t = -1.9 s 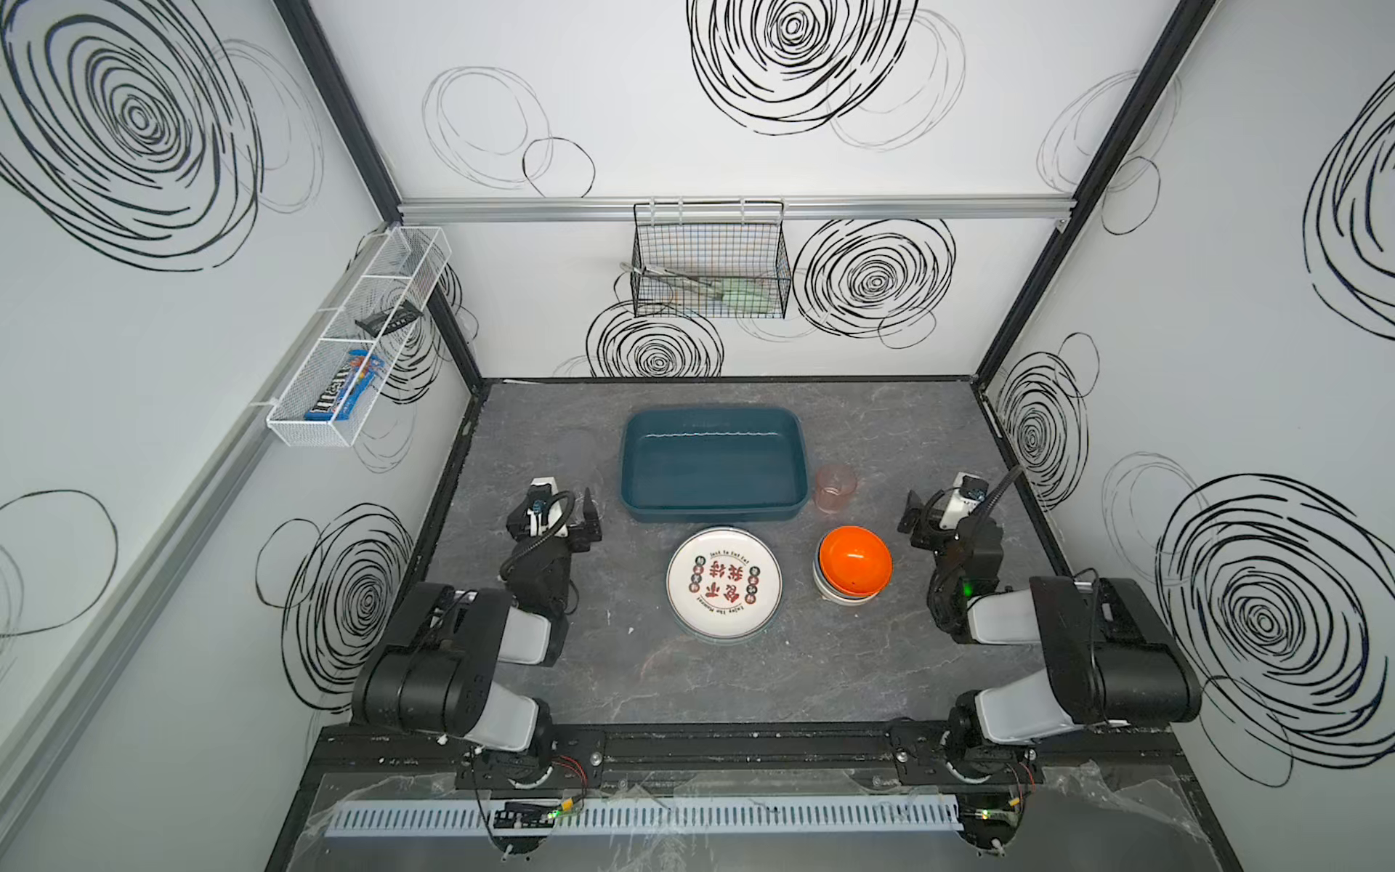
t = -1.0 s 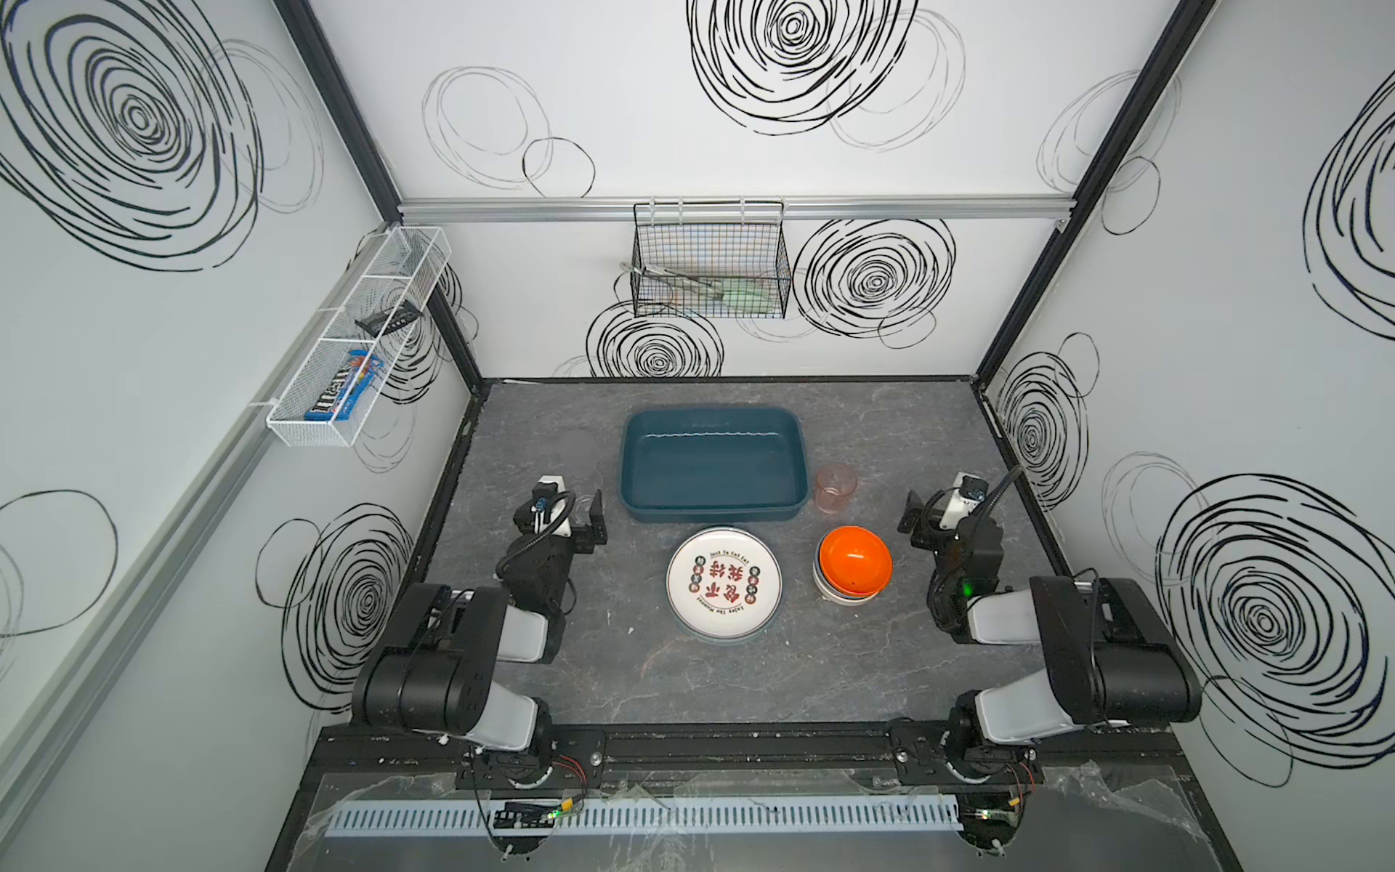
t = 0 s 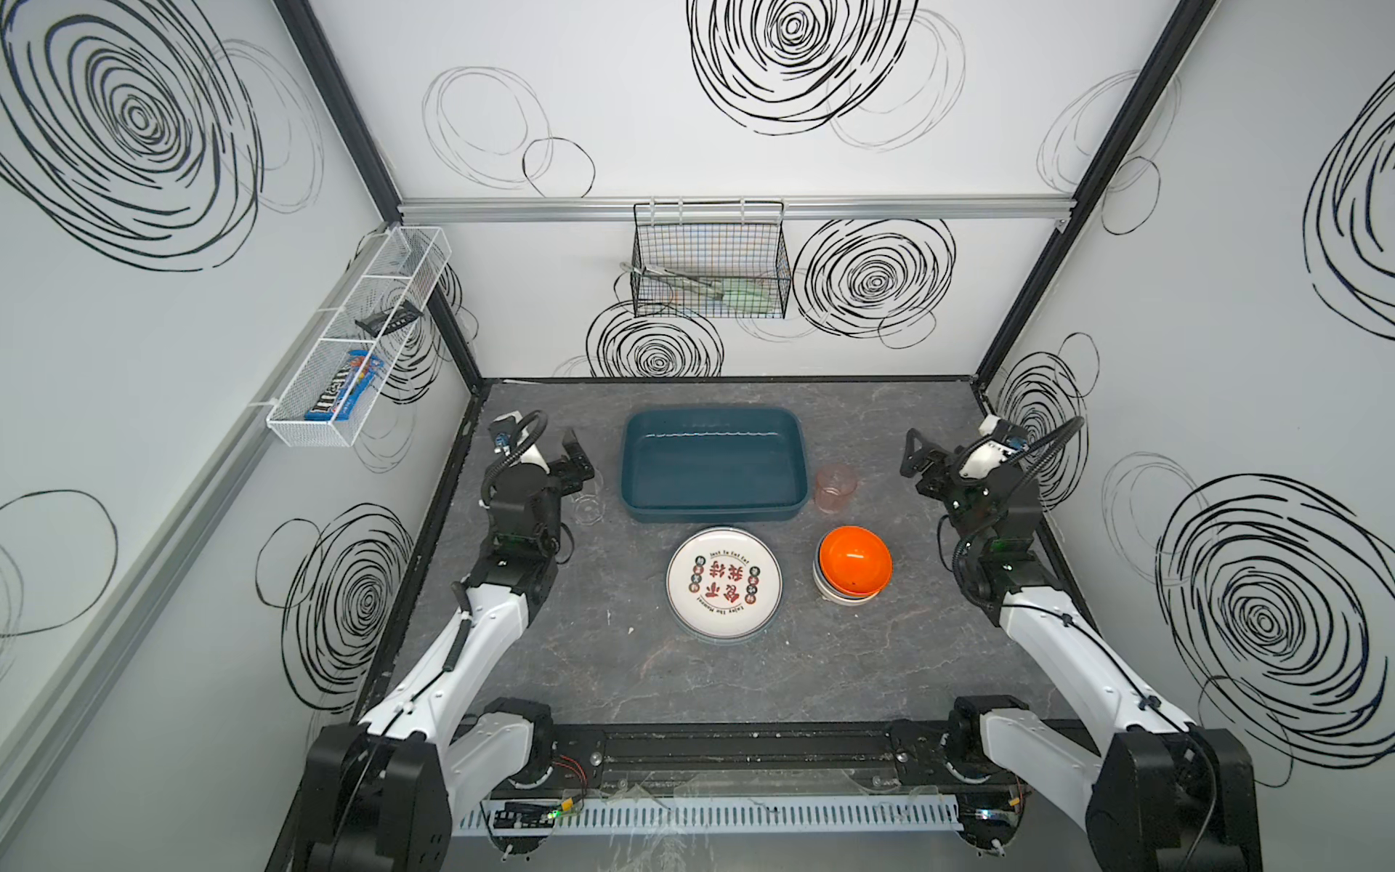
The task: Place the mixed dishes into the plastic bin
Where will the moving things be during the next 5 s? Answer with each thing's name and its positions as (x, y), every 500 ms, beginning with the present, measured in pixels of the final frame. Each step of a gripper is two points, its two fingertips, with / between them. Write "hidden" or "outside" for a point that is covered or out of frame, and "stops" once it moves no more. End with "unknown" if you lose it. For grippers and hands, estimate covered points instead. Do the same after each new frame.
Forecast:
robot's left gripper: (518, 443)/(571, 427) (574, 462)/(607, 447) (630, 548)/(655, 535) (654, 593)/(680, 578) (663, 600)/(691, 584) stops
robot's right gripper: (913, 432)/(958, 449) (890, 427)/(906, 443) (795, 480)/(811, 484) (752, 526)/(772, 526) (748, 545)/(773, 542) (750, 551)/(774, 547) (749, 555)/(774, 550) (748, 556)/(774, 550) (748, 556)/(775, 550) (746, 558)/(772, 553) (746, 562)/(767, 558)

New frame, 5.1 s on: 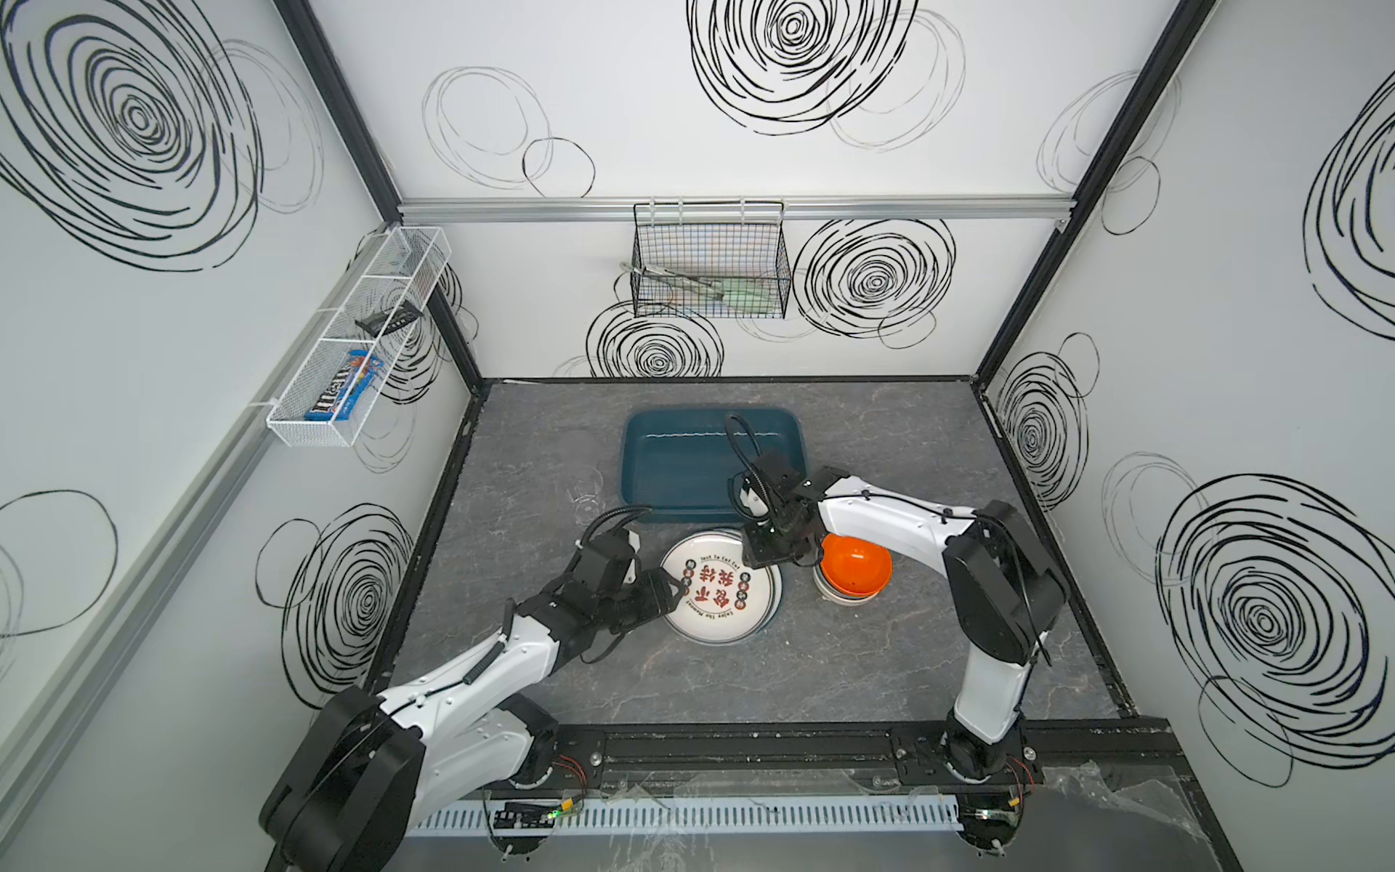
white plate with red characters: (715, 586) (704, 591) (699, 591) (695, 591) (698, 568) (703, 546) (707, 525) (707, 495) (699, 462) (687, 450) (681, 455)
robot's left gripper: (667, 600)/(689, 588) (660, 600)/(679, 589) (659, 599)/(663, 596) (655, 596)/(657, 594) (653, 572)/(655, 571) (657, 546)/(659, 544) (661, 537)/(662, 536) (645, 535)/(655, 522) (631, 571)/(654, 548) (621, 583)/(646, 557) (608, 588)/(637, 558)
robot's right gripper: (744, 564)/(765, 559) (743, 570)/(754, 567) (741, 574)/(751, 571) (738, 555)/(753, 552) (757, 517)/(775, 518) (755, 511)/(768, 515) (752, 509)/(754, 510) (752, 490)/(754, 490) (742, 451)/(743, 452) (728, 443)/(729, 444) (714, 451)/(716, 452)

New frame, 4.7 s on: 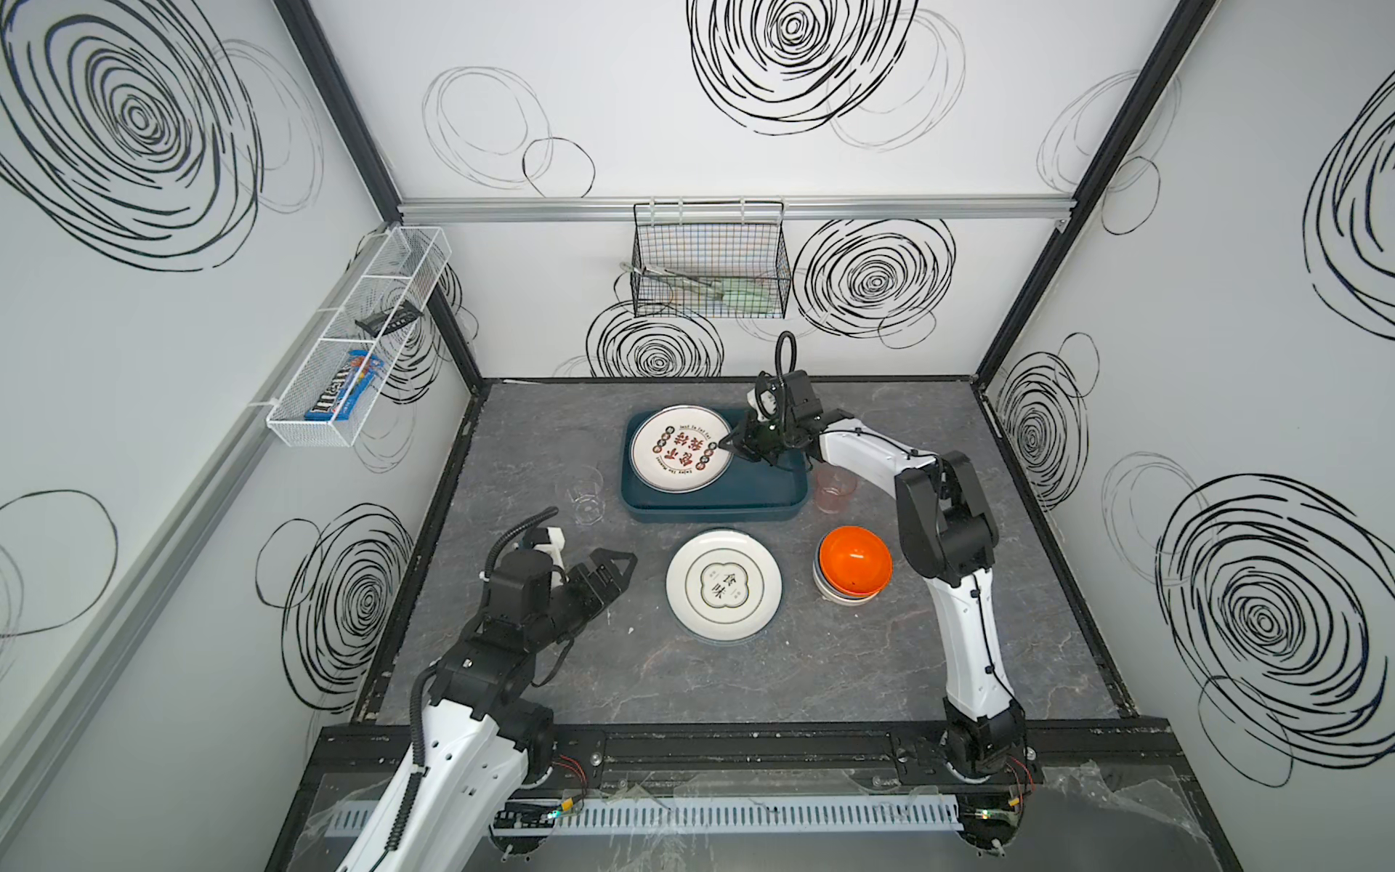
robot's left gripper: (614, 586)/(641, 558) (608, 588)/(636, 558) (608, 588)/(636, 558) (615, 585)/(641, 558) (638, 597)/(666, 577) (652, 611)/(686, 594) stops
robot's right gripper: (720, 445)/(722, 446) (713, 453)/(715, 454) (710, 458)/(719, 464) (732, 444)/(745, 451) (757, 459)/(773, 462) (752, 522)/(774, 521) (751, 549)/(777, 545) (750, 559)/(776, 555) (749, 564)/(775, 559) stops

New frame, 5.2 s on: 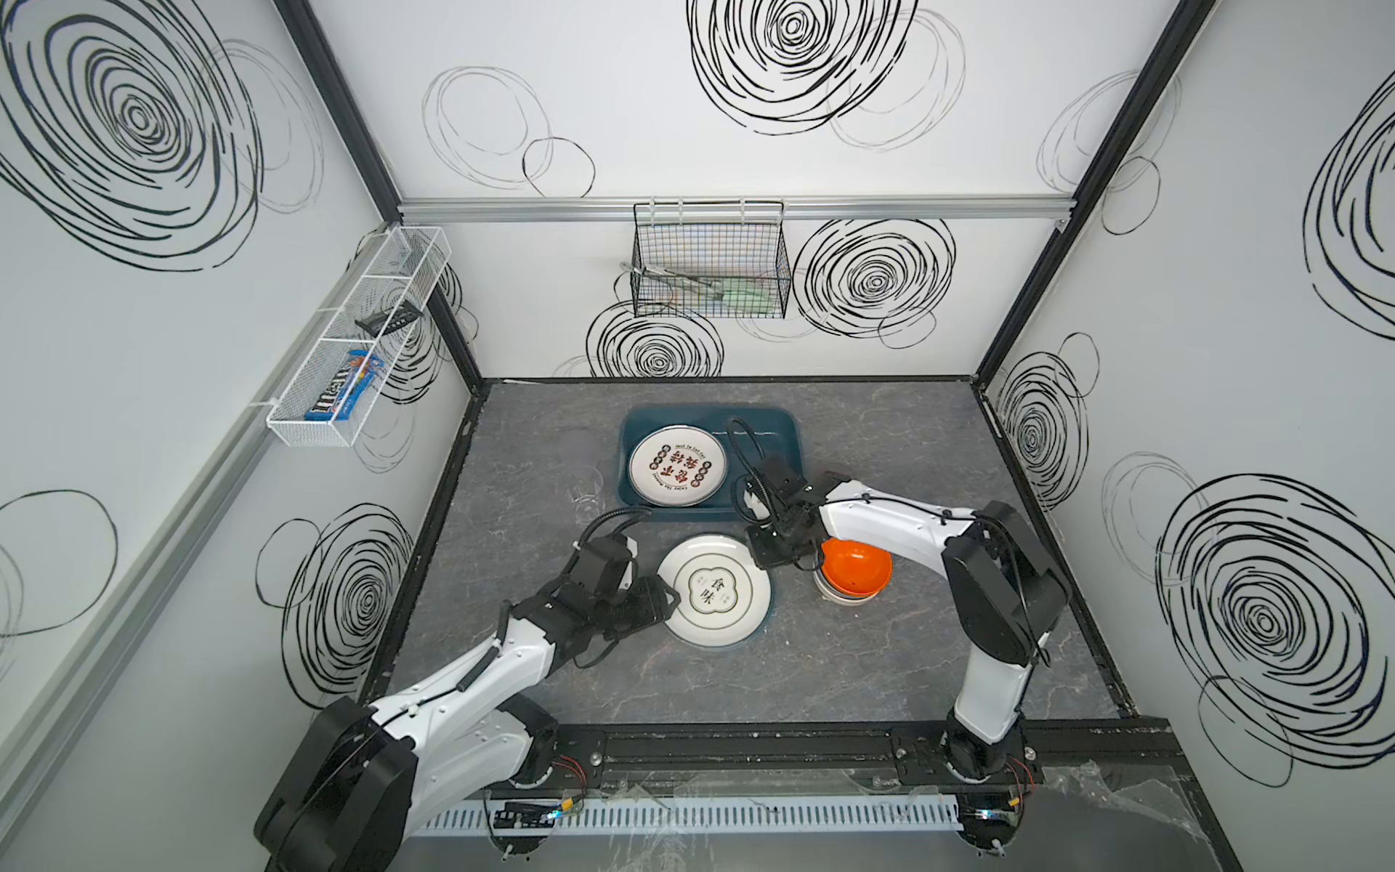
white plate with dark line pattern: (713, 589) (708, 589) (704, 589) (702, 589) (700, 586) (704, 589) (706, 567) (711, 536) (714, 531) (720, 514) (714, 486)
robot's left gripper: (662, 608)/(686, 597) (662, 610)/(683, 599) (660, 608)/(680, 598) (659, 603)/(672, 596) (660, 598)/(662, 597) (660, 597)/(662, 596) (660, 578)/(662, 577) (663, 555)/(664, 553) (665, 551)/(667, 548) (648, 558)/(665, 538) (642, 577)/(662, 554)
robot's right gripper: (756, 563)/(763, 561) (755, 562)/(757, 561) (751, 563)/(752, 562) (751, 563)/(751, 563) (750, 564)/(753, 563) (749, 544)/(763, 541) (765, 522)/(784, 522) (761, 515)/(774, 519) (761, 510)/(762, 511) (768, 500)/(769, 501) (762, 472)/(764, 473)

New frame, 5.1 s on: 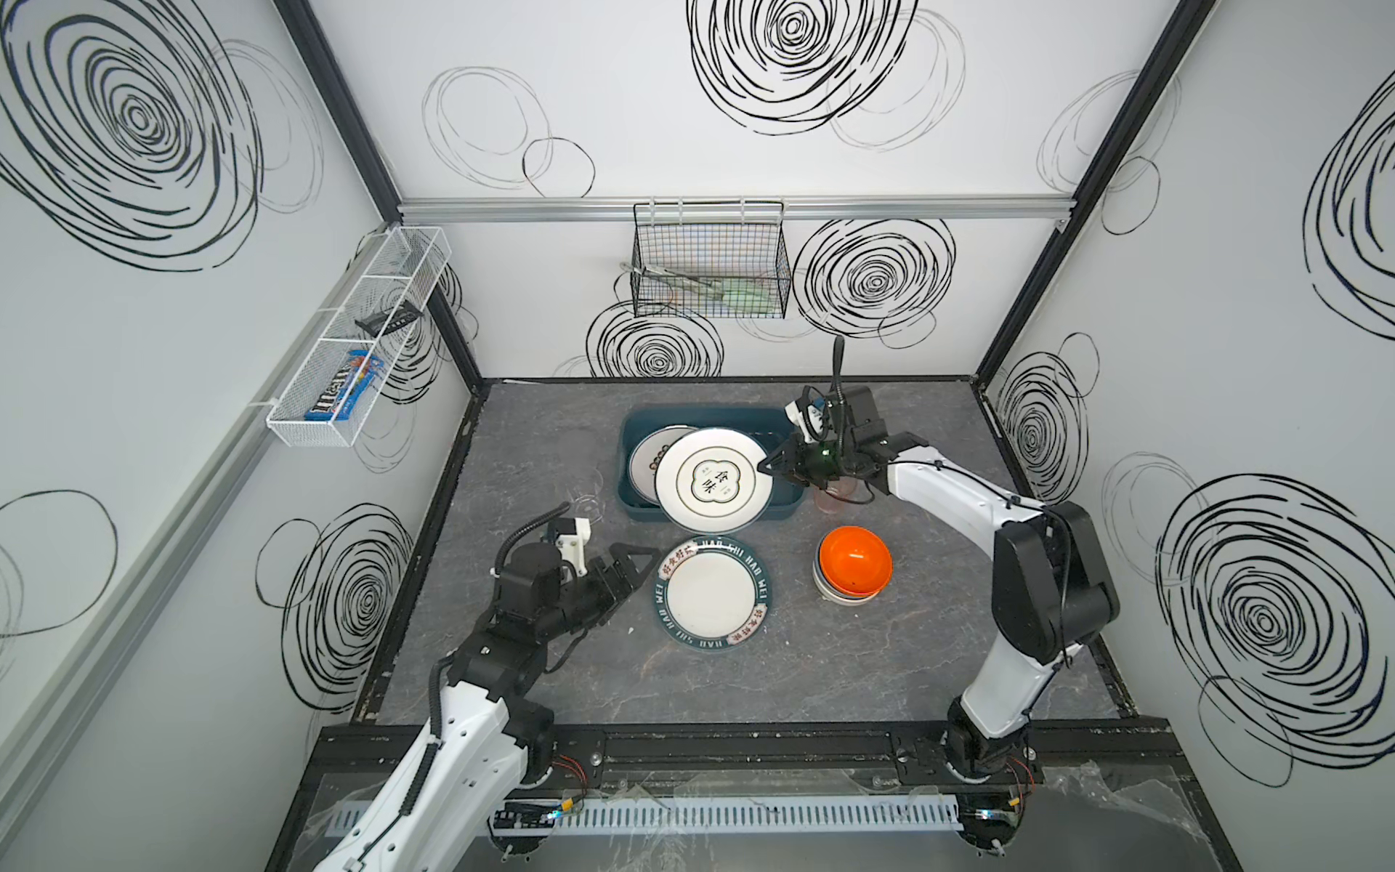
white plate with dark line pattern: (713, 480) (702, 458) (690, 456) (683, 457) stops
robot's left gripper: (642, 580)/(662, 557) (640, 587)/(661, 563) (636, 587)/(656, 562) (635, 588)/(655, 562) (635, 590)/(655, 564) (635, 594)/(655, 567) (635, 596)/(655, 569) (635, 598)/(655, 571) (632, 598)/(655, 571) (641, 595)/(667, 576) (654, 611)/(679, 598)
robot's right gripper: (759, 468)/(760, 469) (747, 447)/(748, 448) (727, 444)/(729, 445) (724, 446)/(726, 447) (725, 452)/(727, 453) (719, 447)/(725, 451) (726, 453)/(733, 456) (720, 451)/(732, 456) (741, 453)/(754, 457) (764, 473)/(780, 475) (755, 527)/(773, 527)

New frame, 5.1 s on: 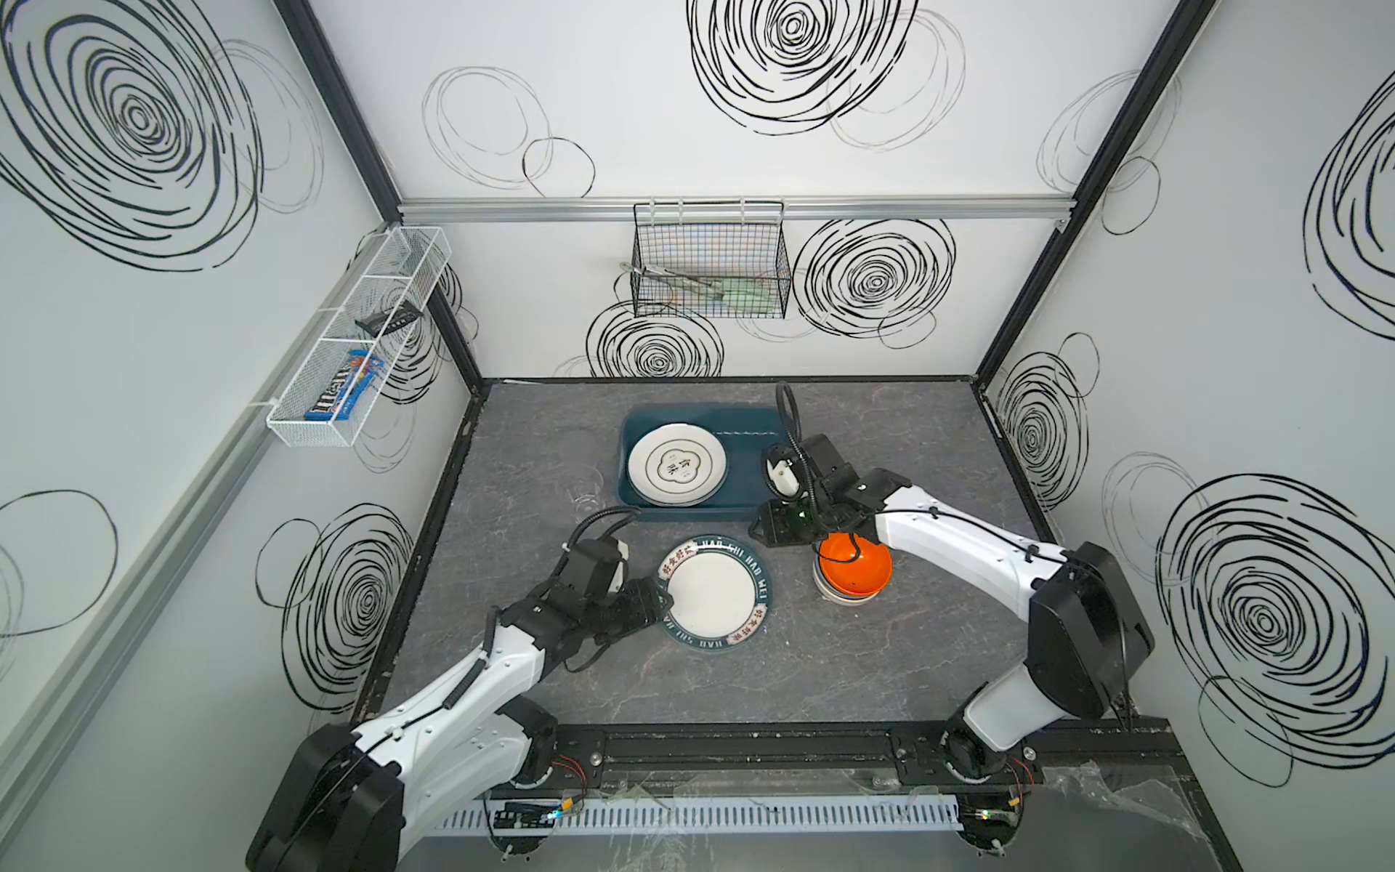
robot's right gripper: (751, 534)/(770, 532) (748, 560)/(768, 558) (747, 568)/(768, 565) (748, 570)/(765, 567) (748, 570)/(765, 568) (750, 570)/(763, 568) (752, 576)/(758, 575) (749, 576)/(752, 576) (748, 575)/(750, 575) (748, 576)/(753, 575) (751, 540)/(764, 539)

